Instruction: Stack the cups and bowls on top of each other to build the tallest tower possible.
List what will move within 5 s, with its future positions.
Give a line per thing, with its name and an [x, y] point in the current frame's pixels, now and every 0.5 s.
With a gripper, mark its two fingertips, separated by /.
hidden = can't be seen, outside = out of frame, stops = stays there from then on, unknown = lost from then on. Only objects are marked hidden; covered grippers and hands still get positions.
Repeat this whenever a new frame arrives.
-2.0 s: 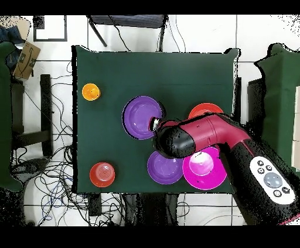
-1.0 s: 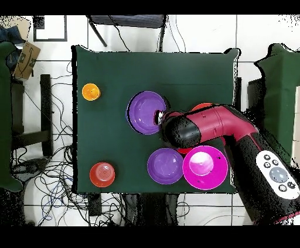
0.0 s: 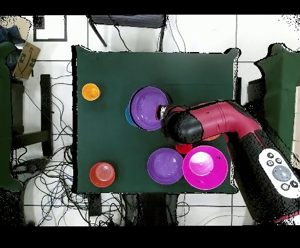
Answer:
large purple bowl: [150, 109] [152, 110] [153, 117] [152, 117] [148, 117] [141, 117] [136, 114] [136, 111] [140, 113] [140, 116] [138, 119]
gripper: [168, 107]/[168, 107] [170, 109]/[170, 109] [171, 115]/[171, 115] [172, 116]/[172, 116] [168, 116]/[168, 116] [161, 115]/[161, 115] [155, 114]/[155, 114] [154, 108]/[154, 108] [158, 108]/[158, 108] [157, 112]/[157, 112] [155, 116]/[155, 116]

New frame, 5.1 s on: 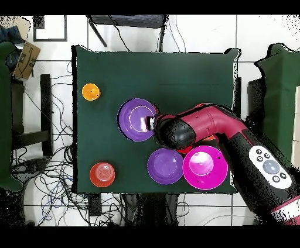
large purple bowl: [138, 120] [134, 116] [133, 114] [133, 114] [135, 113] [137, 113] [142, 112] stops
gripper: [155, 116]/[155, 116] [151, 112]/[151, 112] [149, 110]/[149, 110] [150, 111]/[150, 111] [154, 112]/[154, 112] [155, 111]/[155, 111] [160, 111]/[160, 111] [164, 112]/[164, 112] [164, 112]/[164, 112] [161, 115]/[170, 114] [160, 116]/[170, 115]

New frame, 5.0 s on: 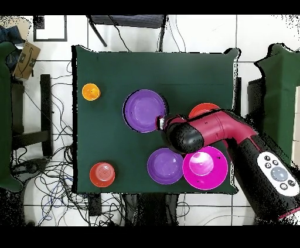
gripper: [160, 116]/[170, 115] [162, 121]/[171, 120] [161, 124]/[170, 124] [158, 124]/[168, 123] [156, 124]/[166, 123] [167, 123]/[178, 123] [186, 123]/[197, 123] [191, 122]/[202, 121] [179, 116]/[189, 116] [168, 115]/[178, 115] [164, 115]/[174, 114]

